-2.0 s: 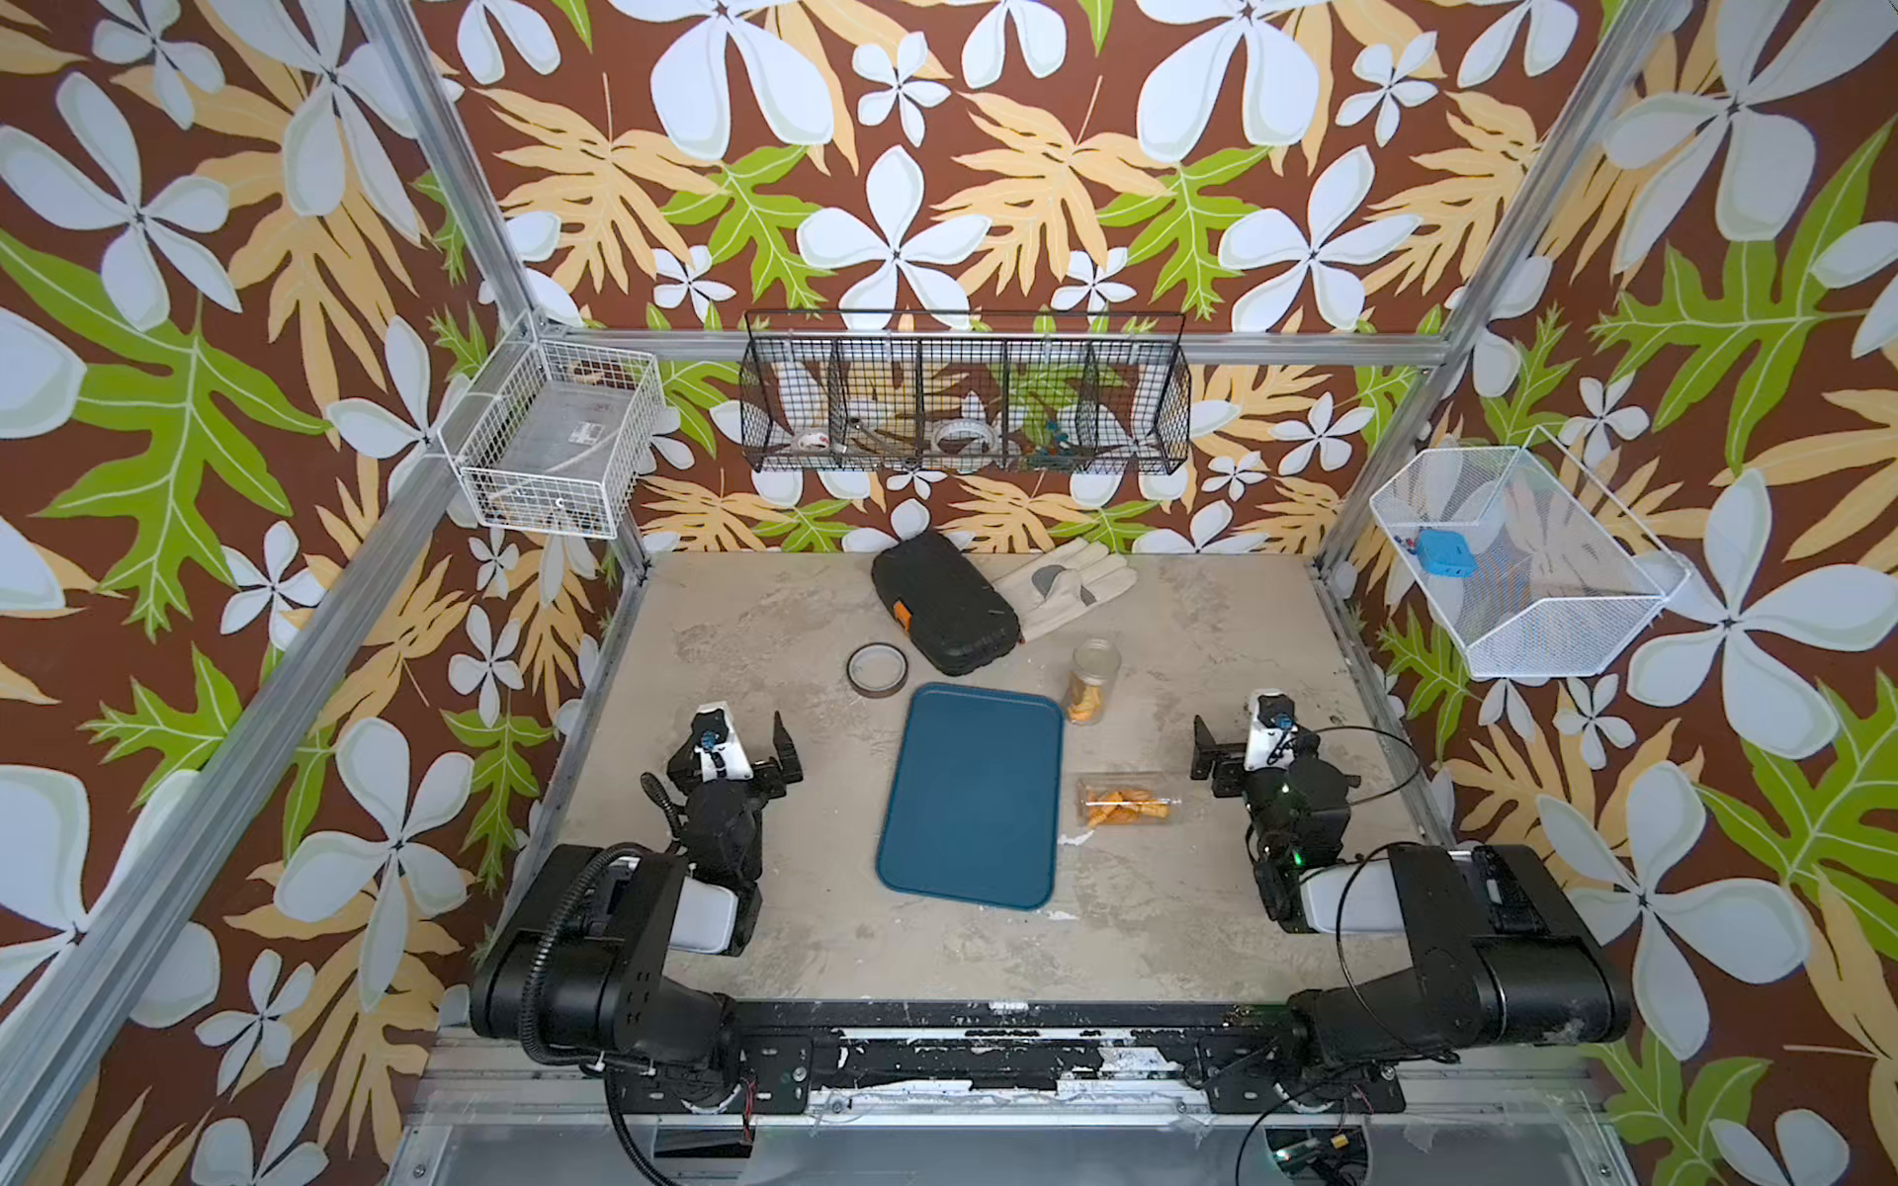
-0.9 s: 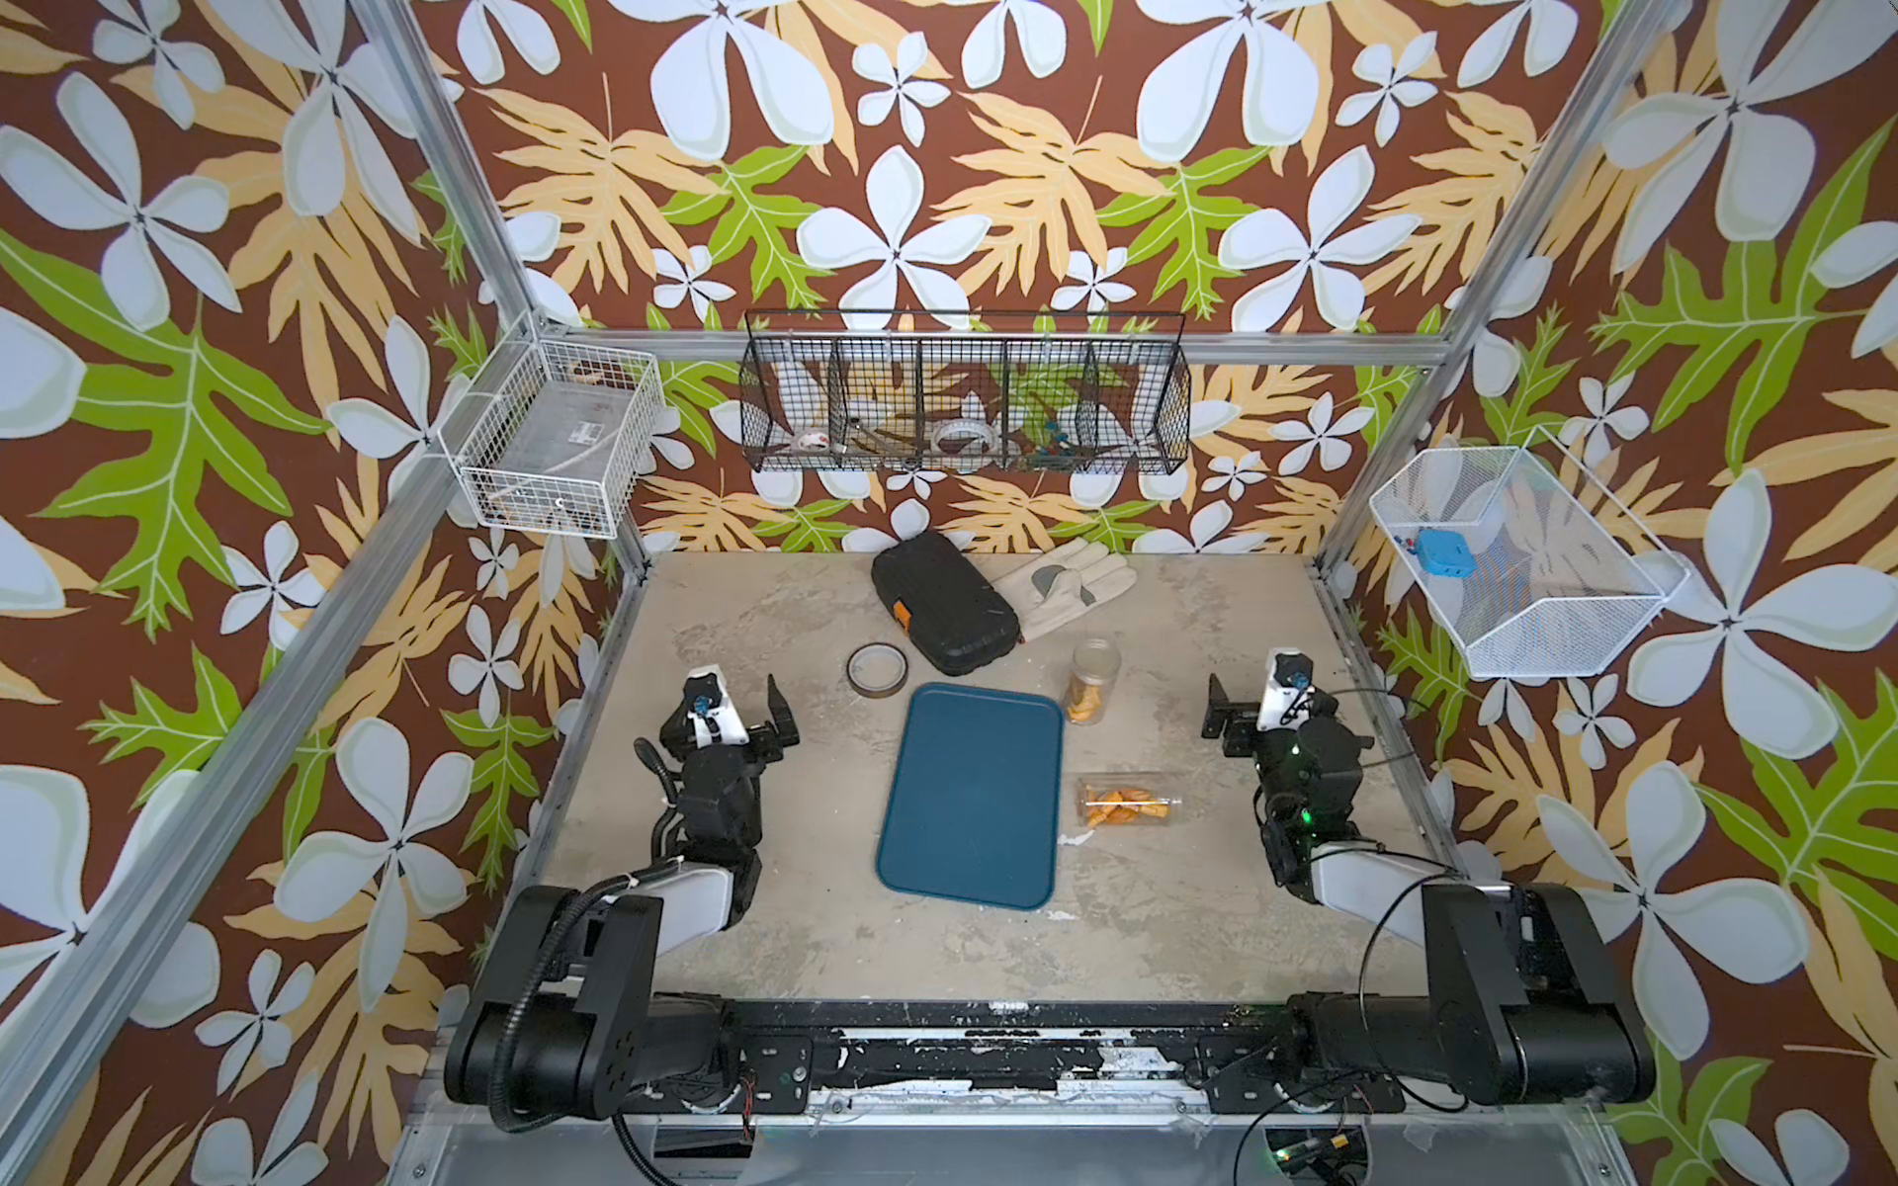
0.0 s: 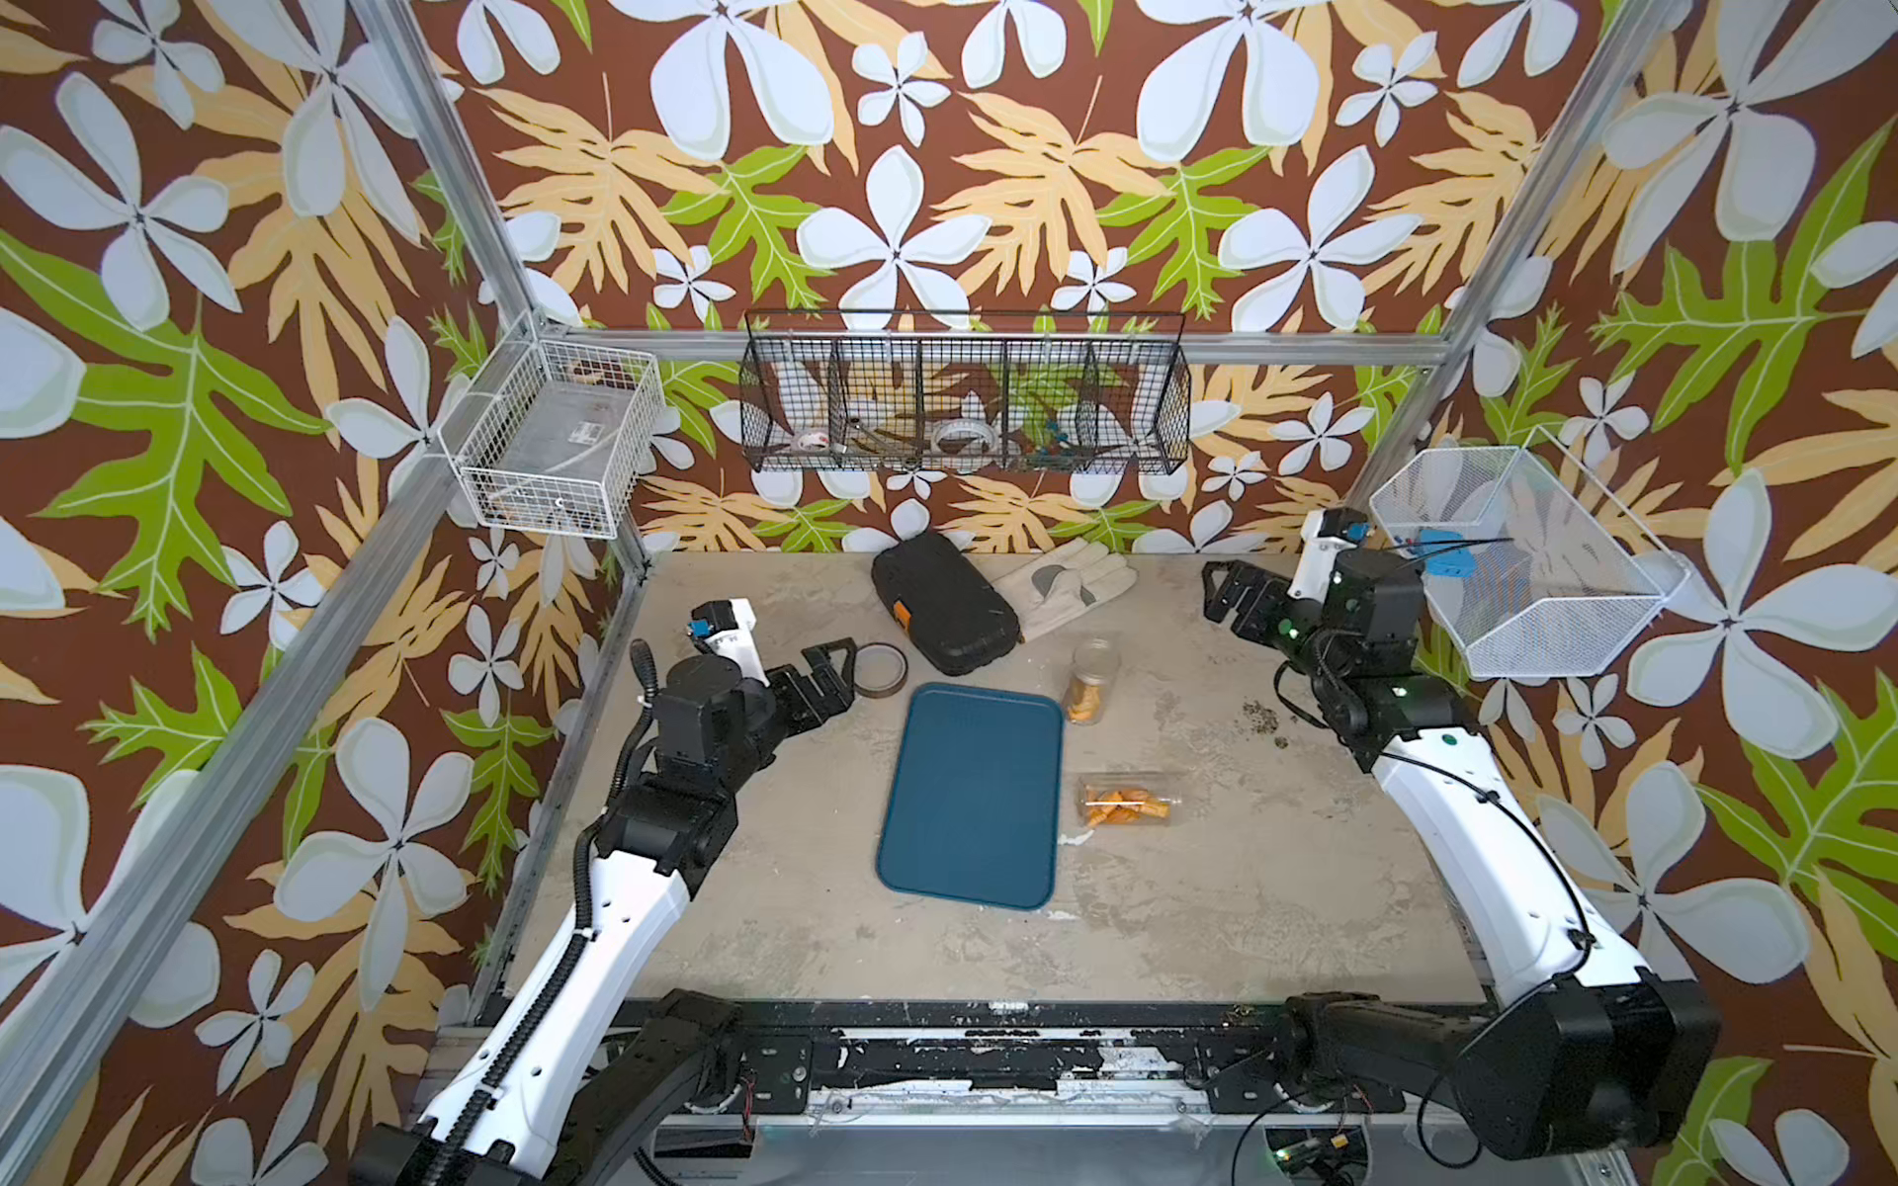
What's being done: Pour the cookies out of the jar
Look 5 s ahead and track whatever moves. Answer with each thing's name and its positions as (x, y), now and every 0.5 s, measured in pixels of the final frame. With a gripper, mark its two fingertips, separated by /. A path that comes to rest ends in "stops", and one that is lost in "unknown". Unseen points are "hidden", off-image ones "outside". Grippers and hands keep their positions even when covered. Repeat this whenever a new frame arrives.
robot's left gripper: (786, 669)/(848, 643) (835, 718)/(895, 696) (840, 781)/(904, 760) (814, 756)/(884, 736) (797, 762)/(870, 743) (813, 766)/(884, 751) (819, 782)/(887, 769) stops
robot's right gripper: (1207, 567)/(1273, 591) (1158, 636)/(1224, 650) (1130, 734)/(1198, 737) (1138, 710)/(1210, 709) (1175, 704)/(1249, 707) (1137, 682)/(1205, 684) (1088, 672)/(1155, 668) (1066, 672)/(1131, 663) (1053, 677)/(1117, 665) (1062, 678)/(1114, 667) (1075, 671)/(1117, 663)

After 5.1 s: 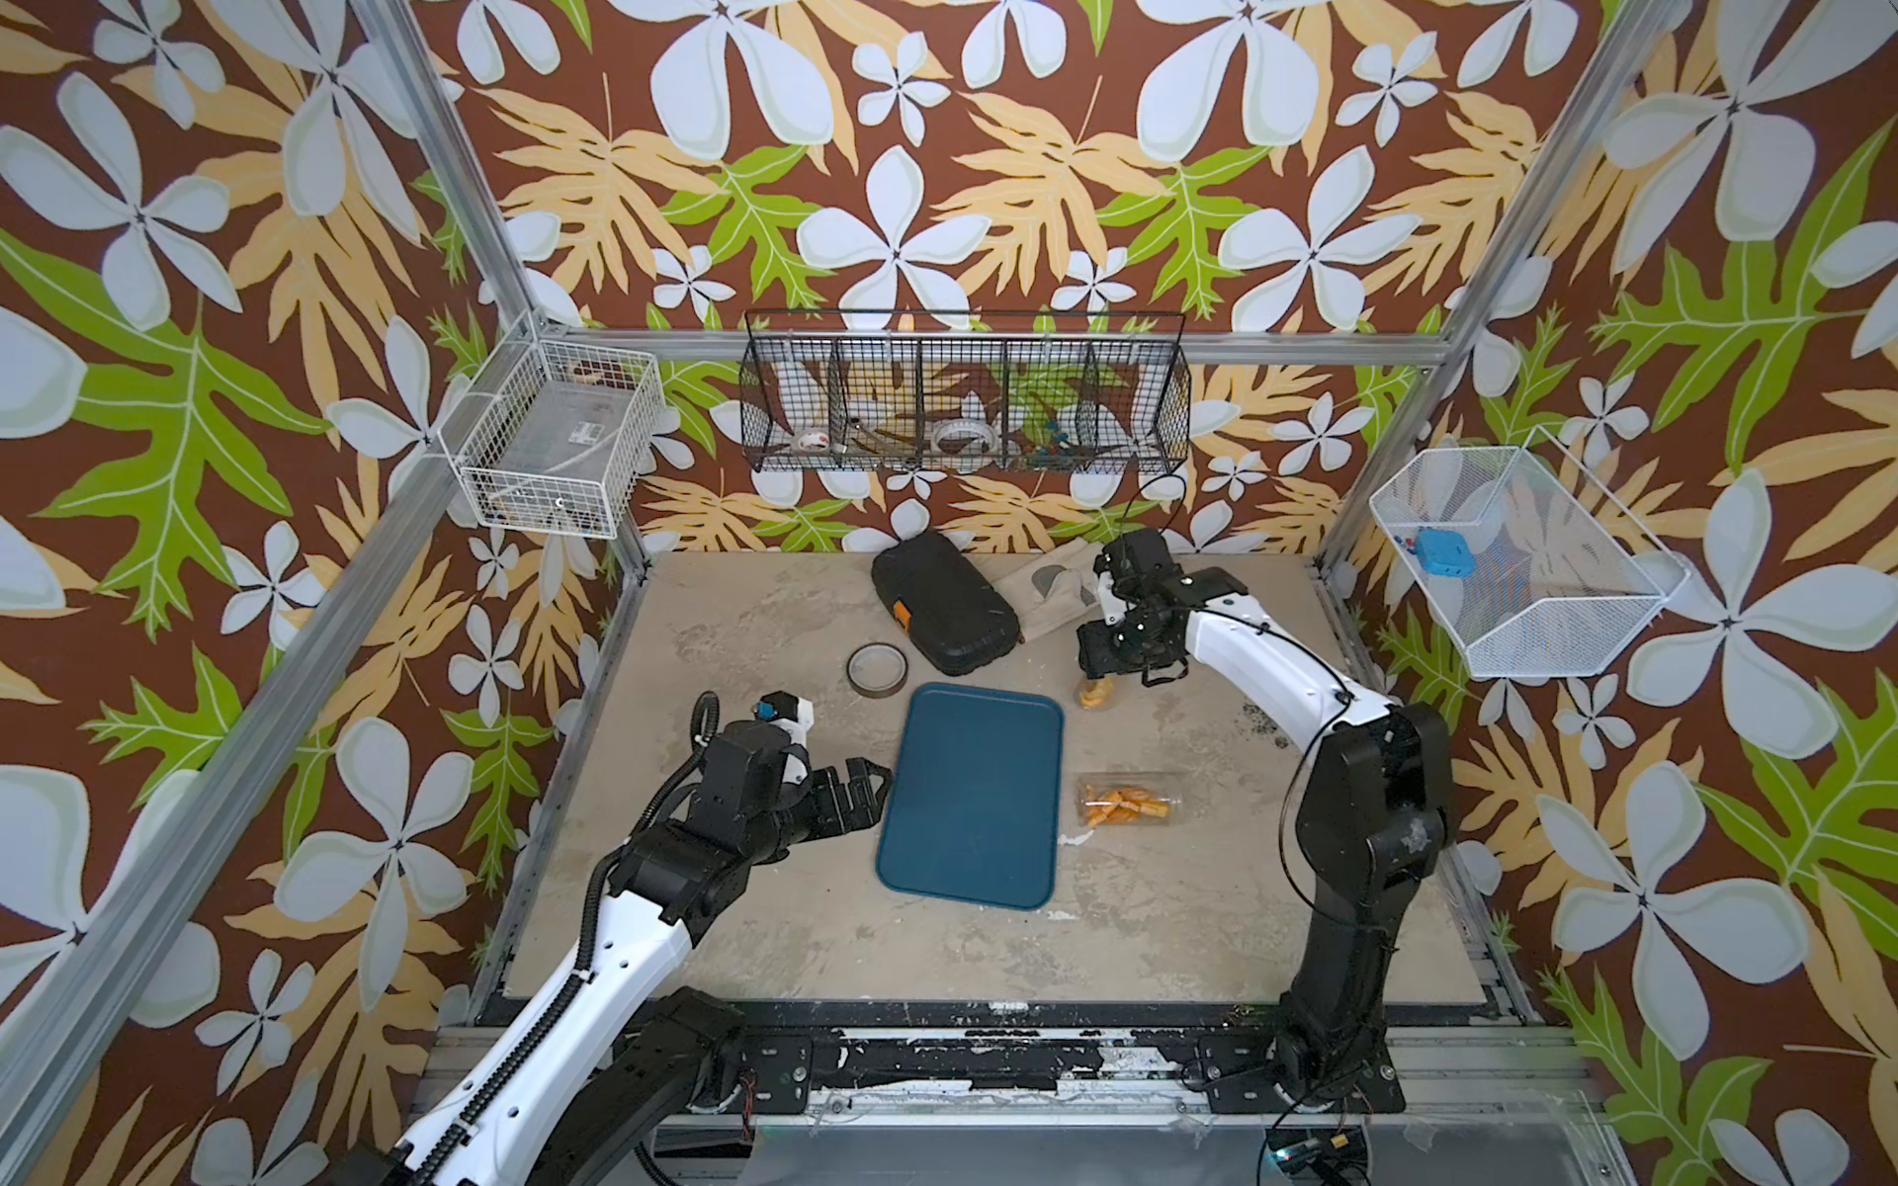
clear plastic jar: (1100, 670) (1066, 682) (1032, 693) (1005, 703) (1005, 708) (1005, 713) (1004, 719) (1002, 725) stops
clear jar lid: (1106, 640) (1089, 657) (1072, 674) (1059, 688) (1060, 694) (1061, 701) (1060, 709) (1058, 716) stops
heart-shaped cookie with dark centre: (1094, 691) (1060, 699) (1027, 708) (999, 715) (998, 720) (997, 725) (992, 731) (987, 737) stops
square yellow cookie: (1094, 694) (1051, 701) (1007, 709) (973, 715) (973, 720) (973, 725) (970, 732) (966, 739) stops
orange cookie: (1091, 700) (1045, 707) (998, 715) (961, 720) (961, 725) (961, 731) (958, 737) (954, 742) (952, 747) stops
robot's left gripper: (823, 791)/(890, 777) (938, 746)/(966, 709) (985, 720)/(986, 675) (990, 720)/(986, 673) (991, 721)/(986, 683) (989, 726)/(984, 693) (979, 725)/(974, 694) (980, 737)/(976, 709) stops
robot's right gripper: (1083, 663)/(1125, 656) (1085, 647)/(1113, 659) (1032, 666)/(1044, 682) (1016, 676)/(1028, 693) (1014, 672)/(1024, 690) (1016, 674)/(1031, 695) (1064, 647)/(1077, 679) (1042, 685)/(1050, 712) (1046, 707)/(1051, 728) (1047, 707)/(1050, 721) (1047, 712)/(1047, 702)

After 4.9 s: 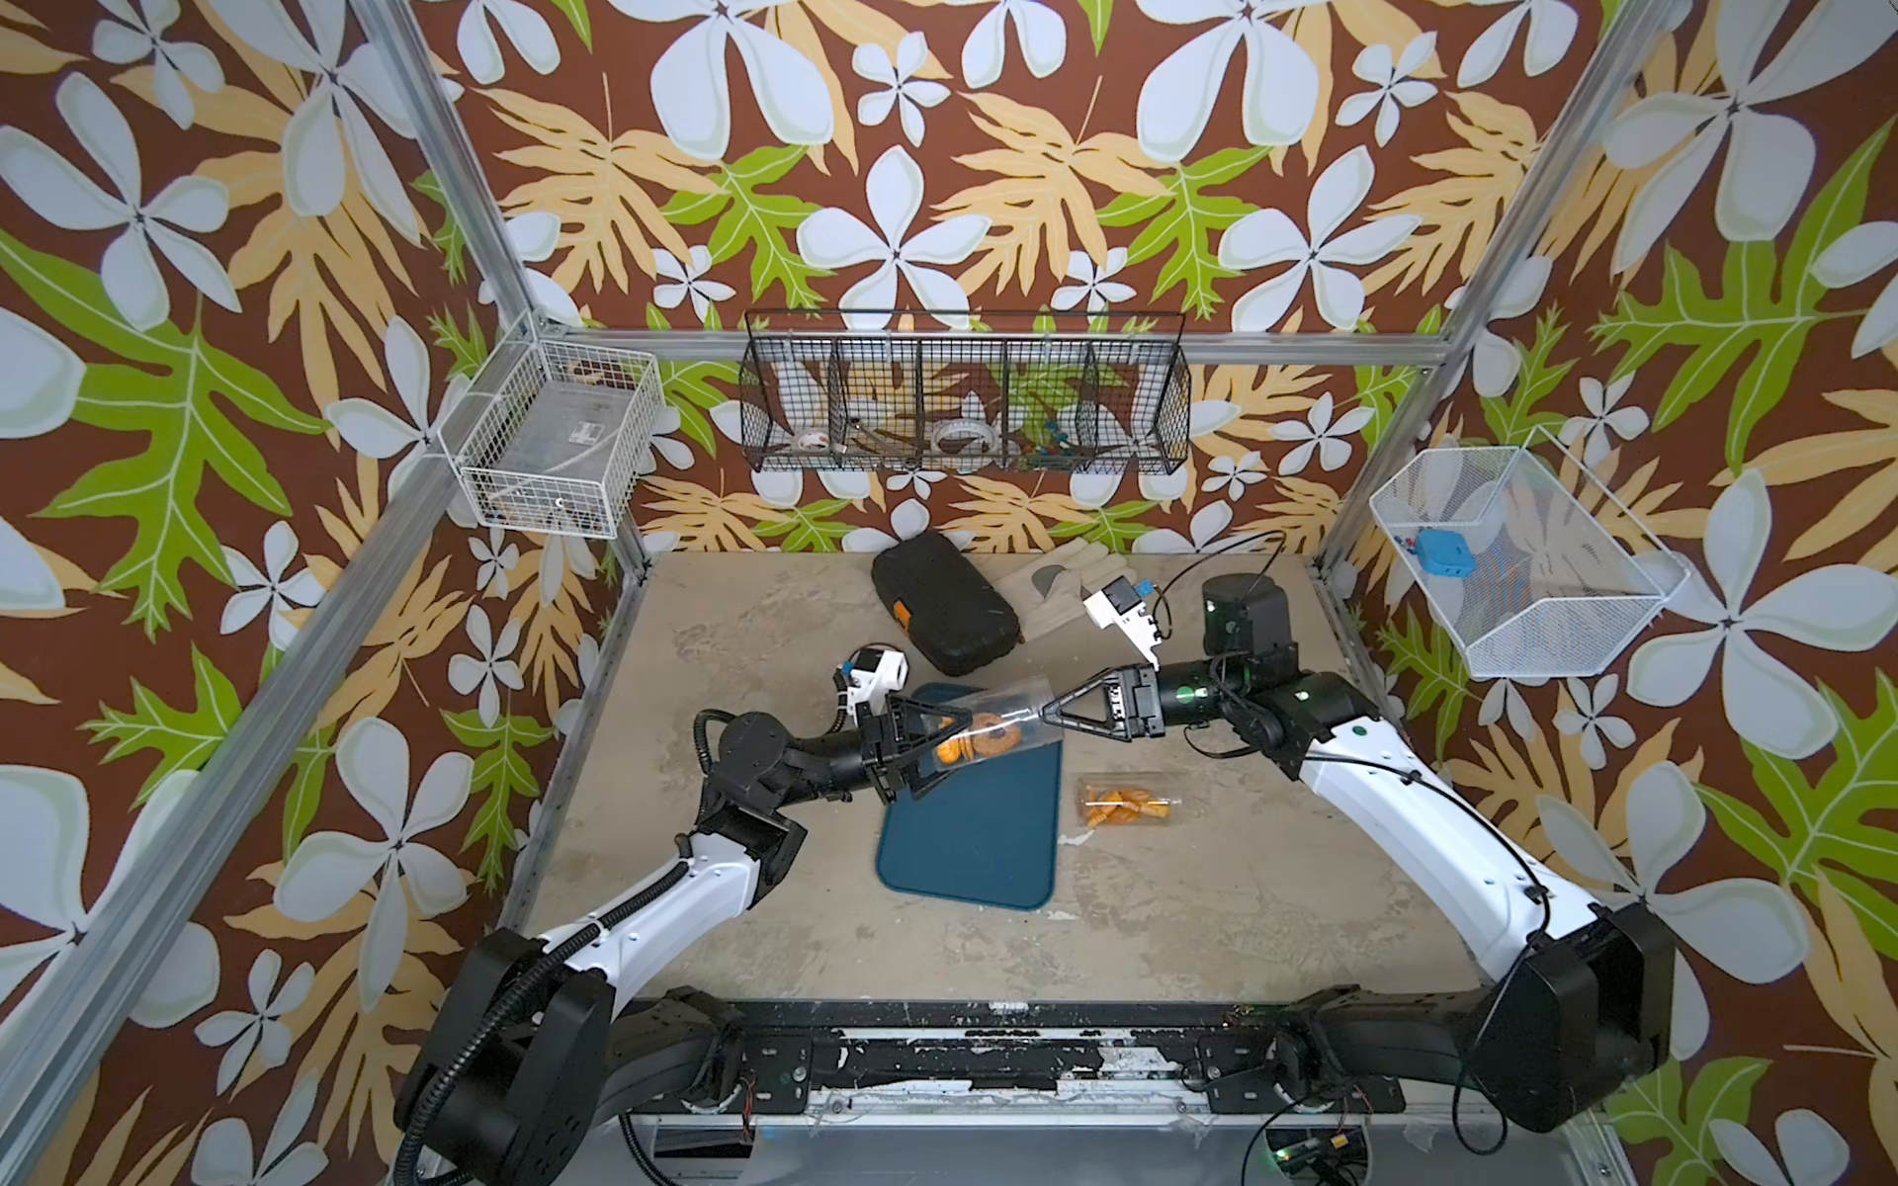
robot's left gripper: (974, 745)/(968, 716) (973, 758)/(968, 727) (973, 753)/(973, 724) (972, 755)/(971, 728) (967, 767)/(963, 734) (963, 730)/(967, 704) (939, 730)/(958, 760) (951, 735)/(960, 783) (950, 729)/(962, 776) (950, 729)/(961, 778) (960, 729)/(966, 750)
robot's right gripper: (1046, 712)/(1047, 709) (1039, 708)/(1041, 677) (1043, 727)/(1042, 728) (1042, 727)/(1041, 727) (1052, 741)/(1044, 711) (1042, 705)/(1044, 696) (1050, 697)/(1057, 735) (1028, 716)/(1032, 751) (1030, 727)/(1031, 760) (1027, 724)/(1027, 749) (1029, 722)/(1026, 729)

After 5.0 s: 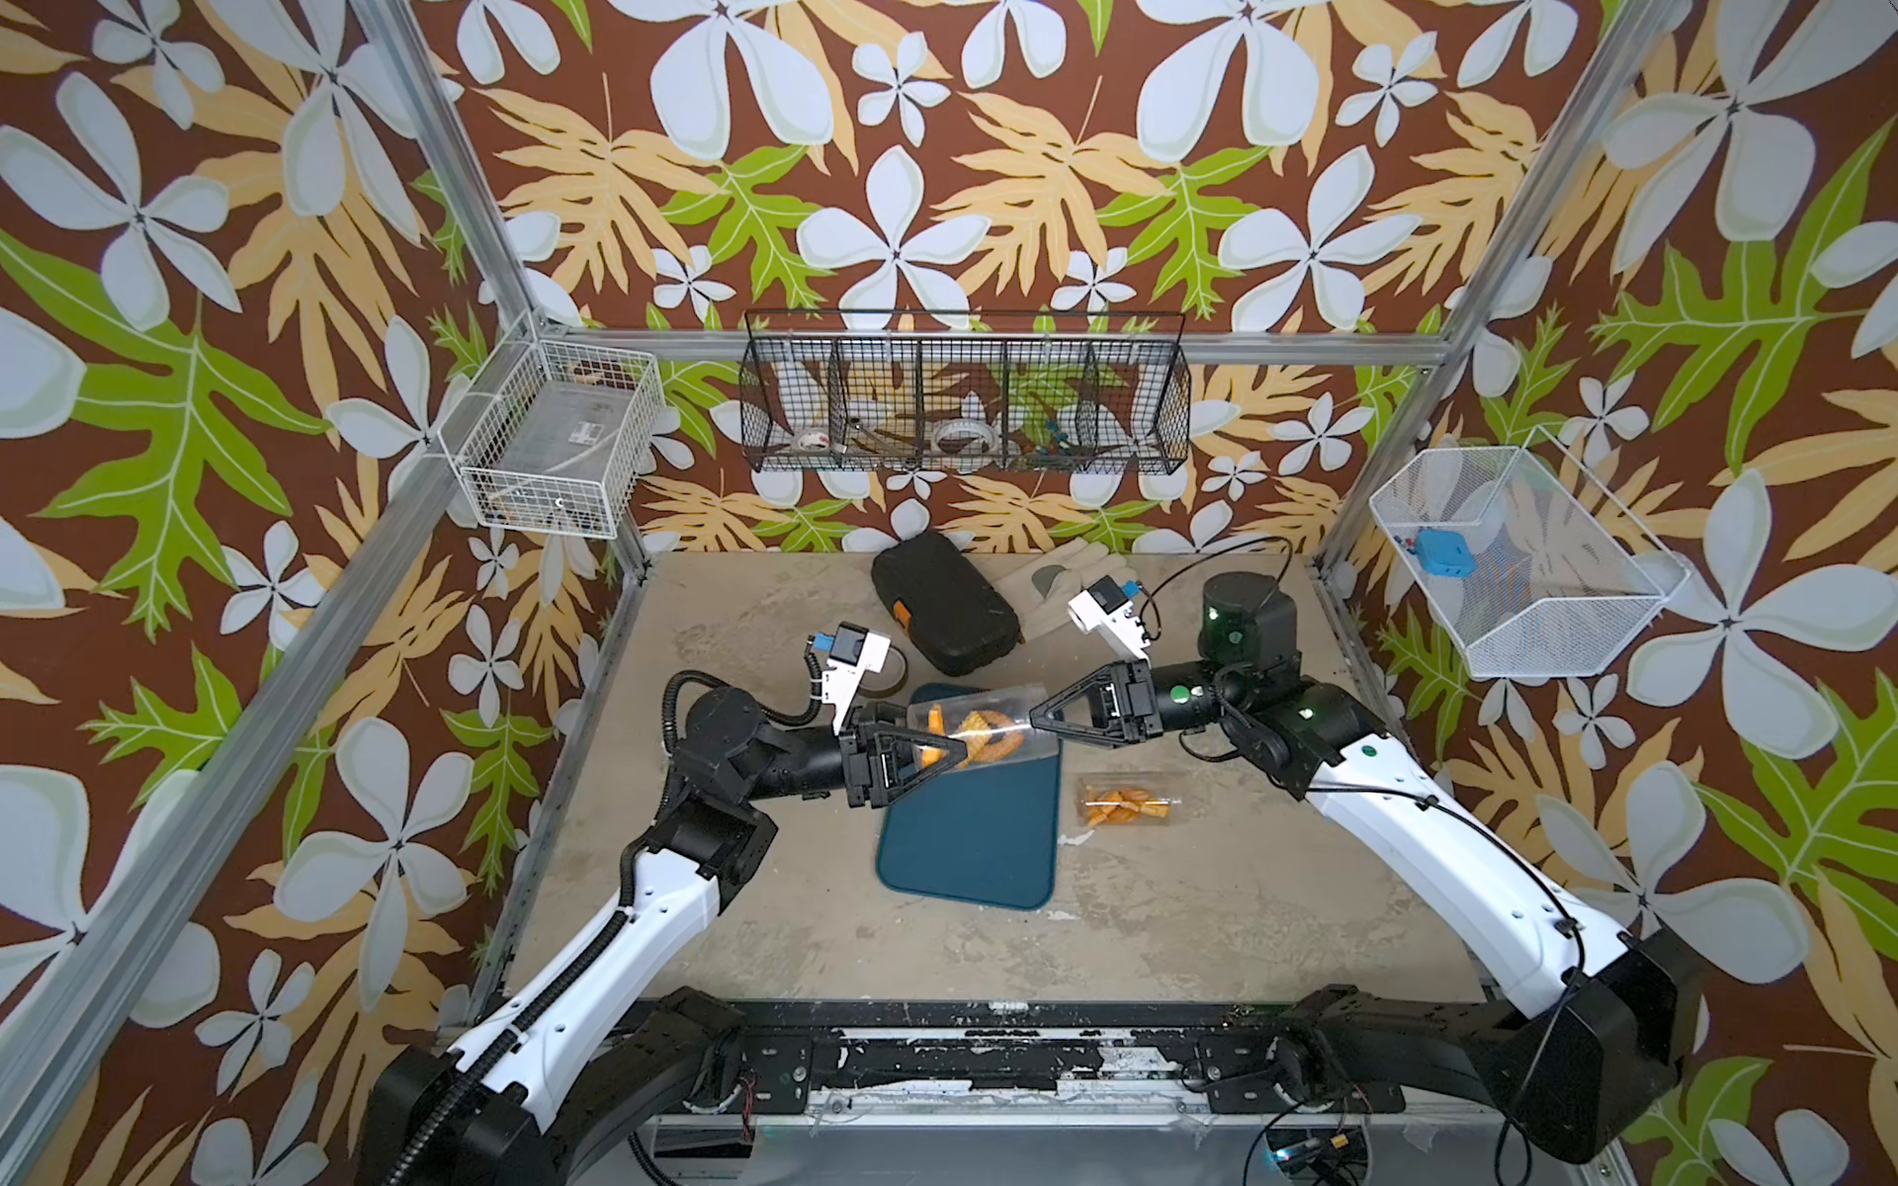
clear plastic jar: (982, 732) (982, 751) (977, 751) (966, 743) (962, 739) (958, 755) (958, 765) (958, 773) stops
clear jar lid: (1050, 720) (1052, 741) (1053, 742) (1080, 728) (1124, 719) (1140, 718) stops
heart-shaped cookie with dark centre: (988, 732) (977, 766) (971, 768) (963, 758) (961, 754) (958, 770) (959, 780) stops
square yellow cookie: (970, 735) (949, 769) (943, 771) (934, 765) (934, 762) (934, 776) stops
orange cookie: (931, 738) (931, 772) (923, 774) (919, 768) (917, 768) (916, 782) stops
robot's left gripper: (961, 729)/(966, 747) (964, 762)/(961, 744) (954, 768)/(949, 738) (948, 756)/(942, 725) (941, 753)/(942, 724) (936, 773)/(942, 745) (936, 787)/(945, 761) (934, 788)/(951, 766) (933, 797)/(954, 778) (927, 785)/(952, 770) (916, 780)/(945, 768)
robot's right gripper: (1029, 722)/(1026, 728) (1036, 755)/(1034, 735) (1043, 764)/(1045, 720) (1067, 727)/(1082, 692) (1114, 719)/(1151, 718) (1112, 720)/(1171, 713) (1105, 687)/(1164, 691) (1104, 748)/(1156, 758) (1104, 758)/(1157, 769) stops

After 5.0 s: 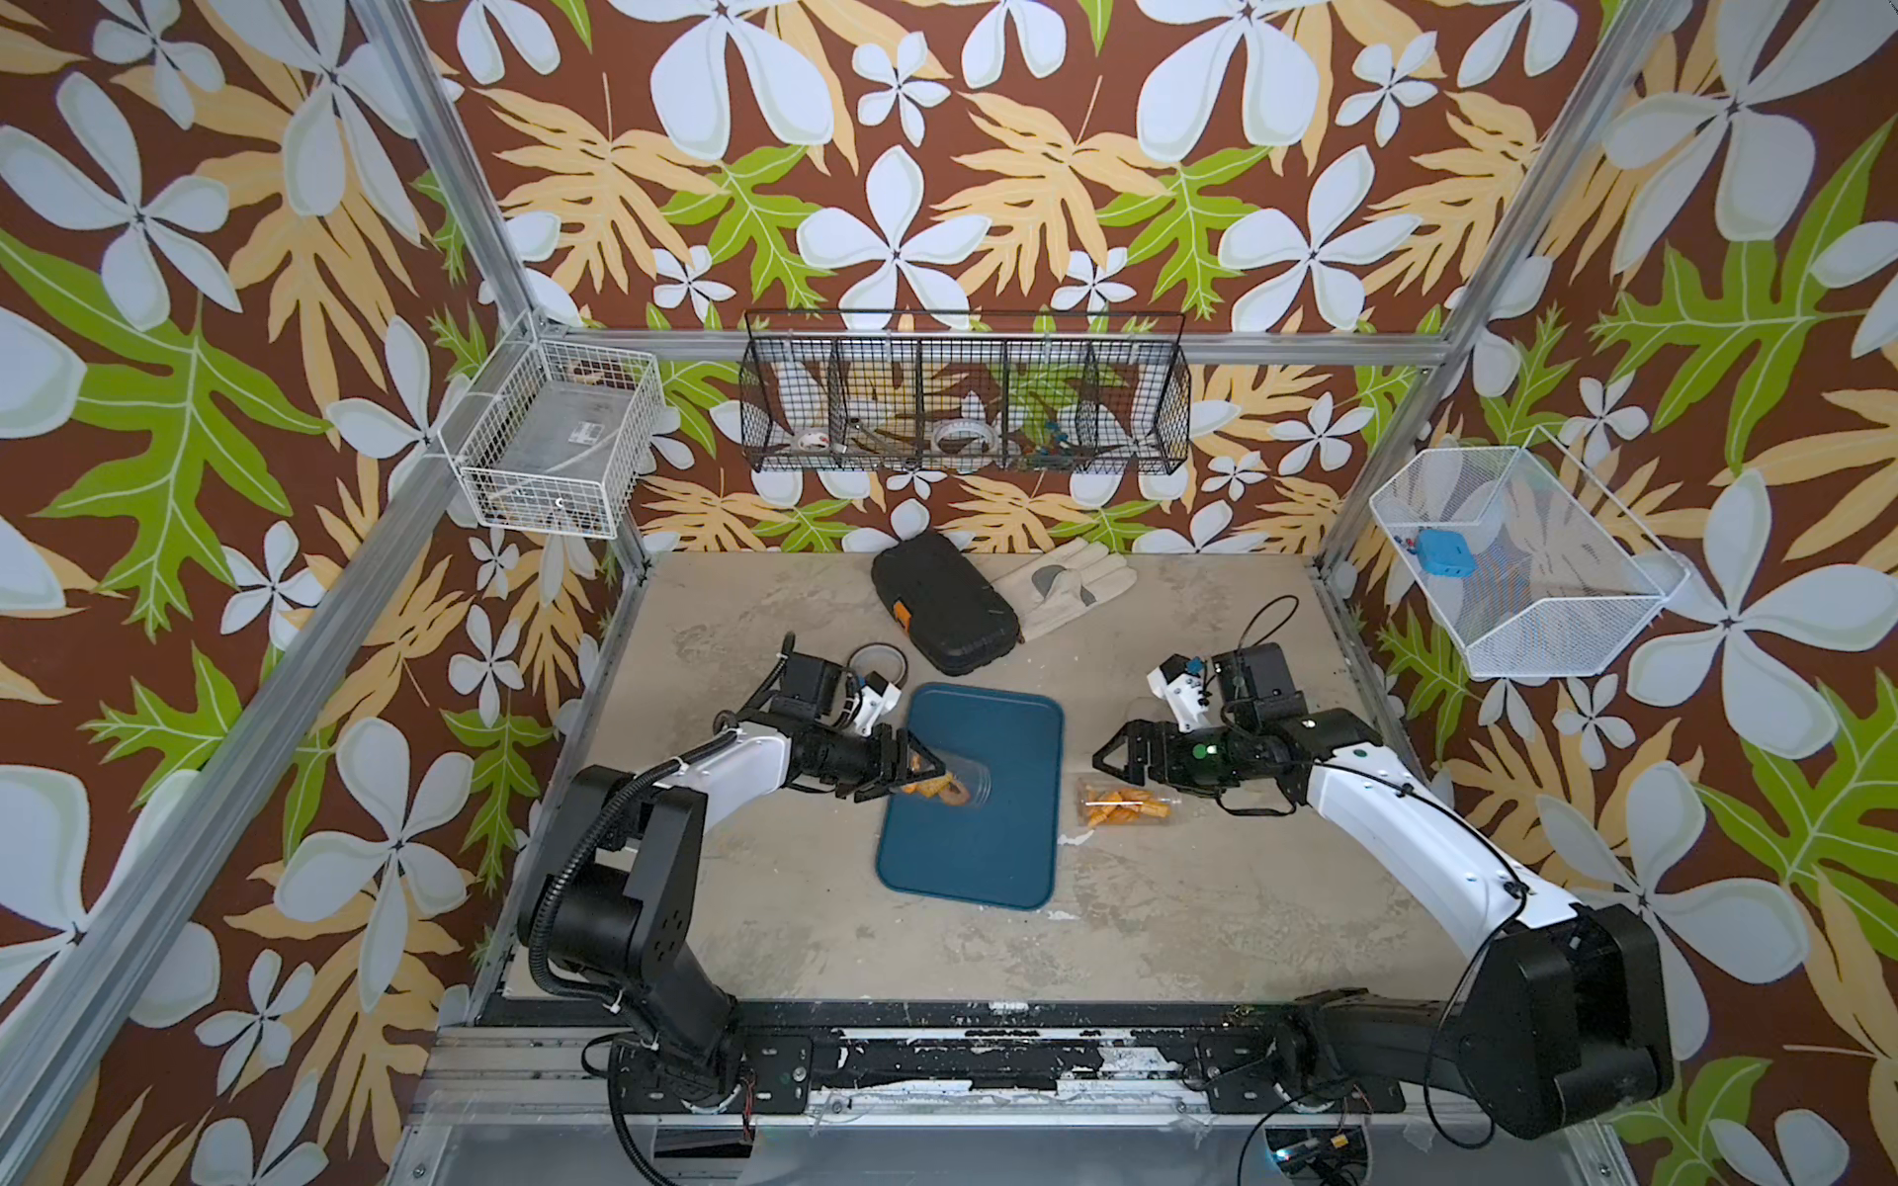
square yellow cookie: (931, 786) (964, 783) (958, 777) (950, 772) (990, 783) stops
robot's left gripper: (916, 782)/(945, 769) (921, 780)/(948, 765) (915, 776)/(943, 762) (913, 759)/(947, 751) (911, 777)/(939, 759) (918, 772)/(941, 751) (929, 776)/(946, 752) (934, 781)/(947, 756) (937, 778)/(944, 751) (929, 773)/(931, 733) (923, 767)/(924, 735)
robot's right gripper: (1096, 762)/(1148, 773) (1094, 761)/(1146, 772) (1094, 760)/(1146, 771) (1085, 763)/(1136, 773) (1081, 764)/(1132, 772) (1058, 770)/(1104, 778) (1026, 762)/(1066, 773) (989, 748)/(1010, 756) (986, 757)/(987, 758) stops

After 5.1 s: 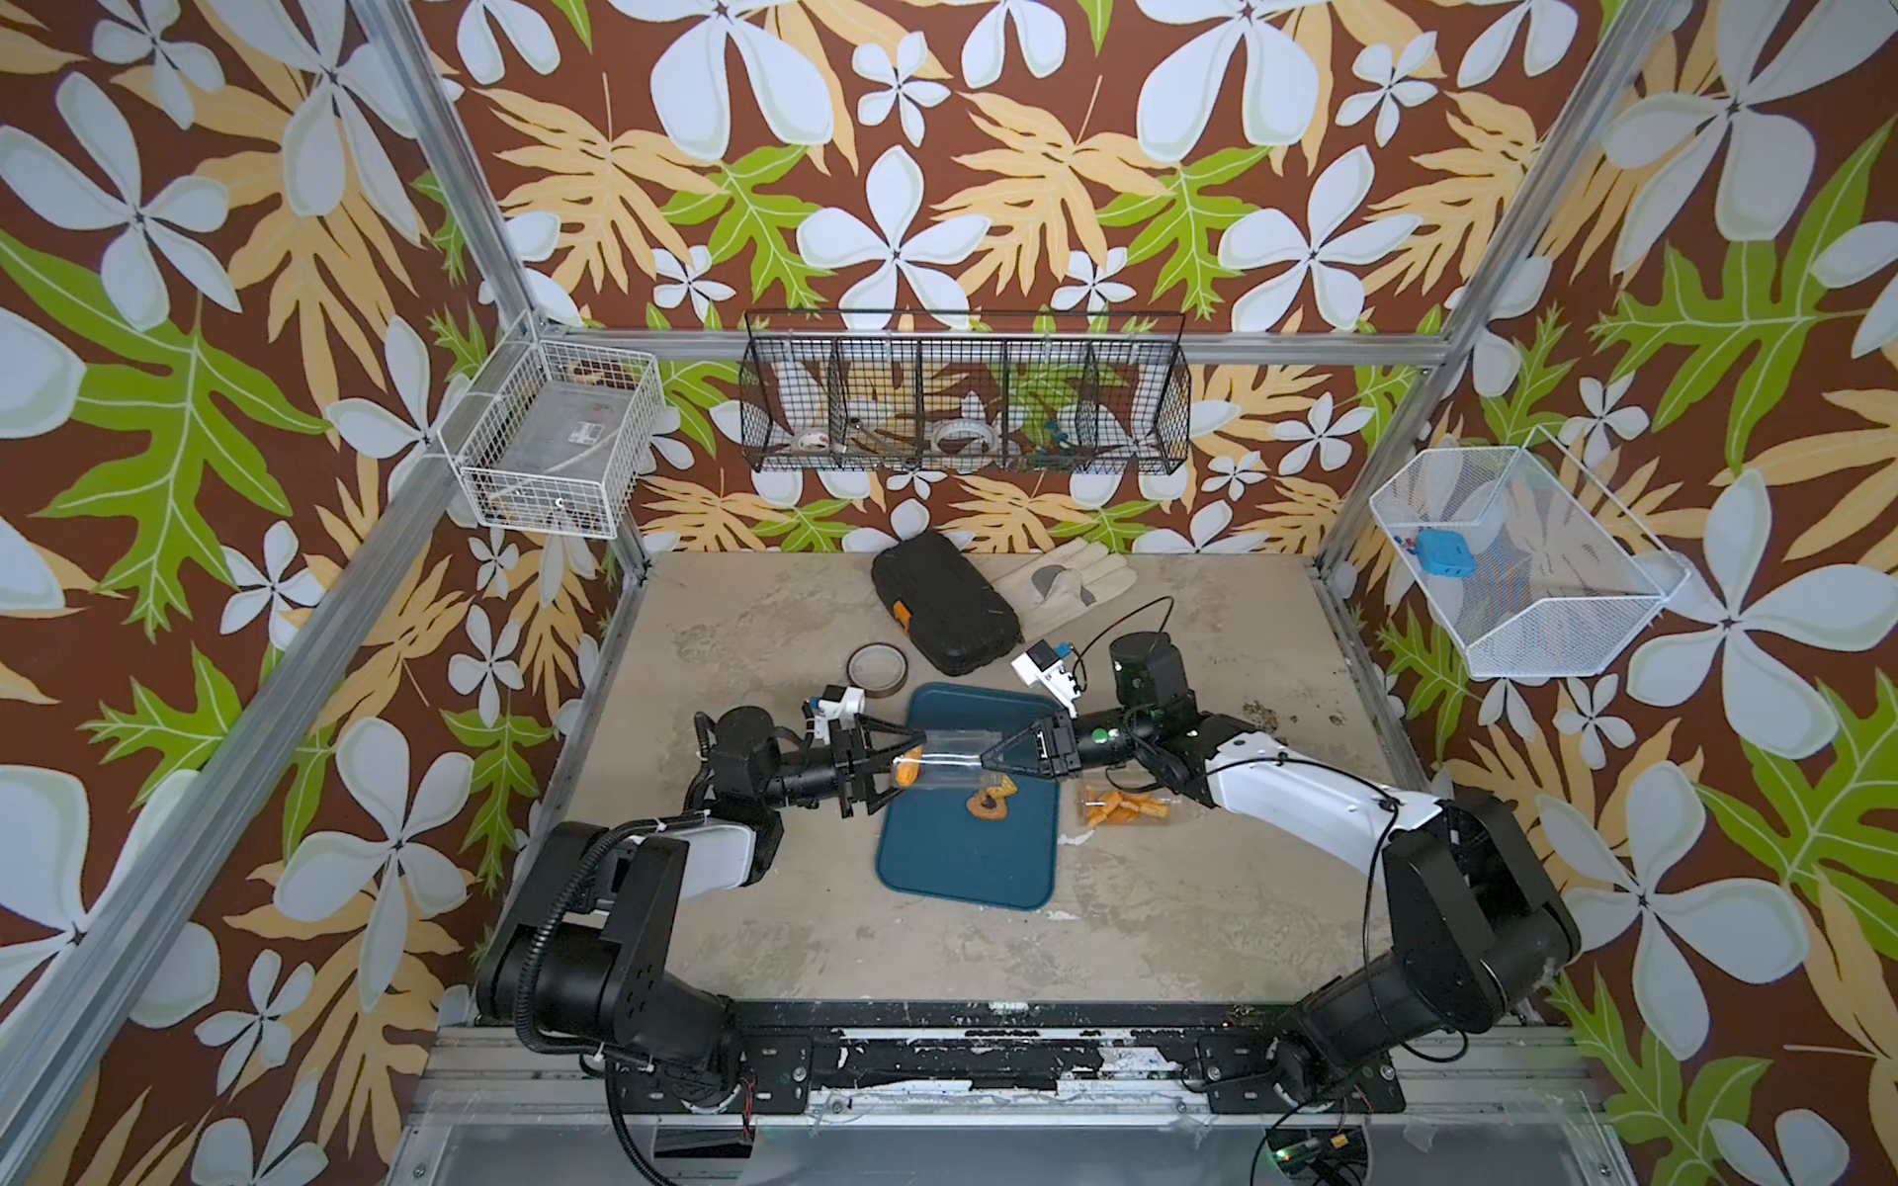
clear plastic jar: (946, 759) (940, 729) (934, 747) (931, 755) (933, 755) (966, 757) (984, 749) stops
orange cookie: (905, 771) (905, 741) (902, 744) (931, 768) (949, 783) stops
robot's left gripper: (923, 766)/(923, 734) (904, 730)/(930, 712) (900, 739)/(941, 736) (888, 760)/(932, 764) (884, 735)/(926, 733) (942, 761)/(959, 741) (954, 754)/(959, 730) (965, 755)/(965, 731) stops
robot's right gripper: (986, 762)/(987, 763) (1040, 746)/(1061, 753) (1045, 757)/(1068, 764) (1046, 760)/(1069, 768) (1049, 761)/(1073, 768) (1042, 735)/(1066, 741) (1039, 729)/(1056, 738) (1016, 731)/(1032, 746) (1010, 730)/(1018, 740) (1002, 744)/(1009, 755) (1004, 746)/(1010, 755)

